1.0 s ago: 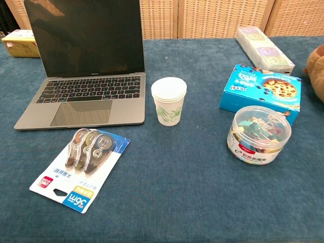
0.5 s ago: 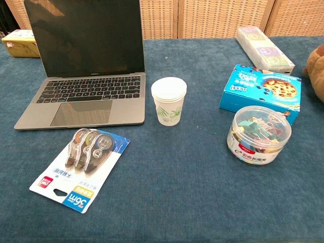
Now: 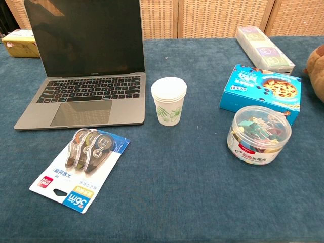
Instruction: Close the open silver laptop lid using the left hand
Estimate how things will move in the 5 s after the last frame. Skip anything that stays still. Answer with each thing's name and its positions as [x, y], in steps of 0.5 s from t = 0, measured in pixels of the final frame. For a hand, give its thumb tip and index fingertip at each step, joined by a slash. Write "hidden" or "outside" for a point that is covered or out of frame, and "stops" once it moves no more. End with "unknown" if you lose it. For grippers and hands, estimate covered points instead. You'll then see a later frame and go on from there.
left five-fingered robot hand: outside outside outside outside [34, 4]/[46, 0] [78, 9]/[90, 0] [83, 15]/[94, 0] [76, 15]/[88, 0] [75, 13]/[87, 0] [74, 14]/[86, 0] [72, 23]/[83, 2]

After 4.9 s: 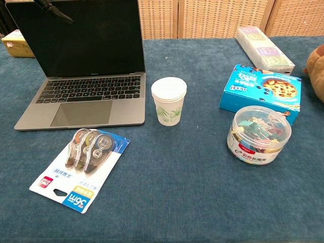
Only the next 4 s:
silver laptop: [83, 64] [81, 68] [81, 73] [81, 81] [82, 94] [84, 102] stops
left five-fingered robot hand: [72, 22]/[84, 0] [68, 33]/[79, 13] [63, 34]/[77, 14] [59, 45]/[75, 24] [58, 69]/[74, 48] [55, 101]/[71, 81] [53, 124]/[69, 103] [45, 113]/[63, 89] outside

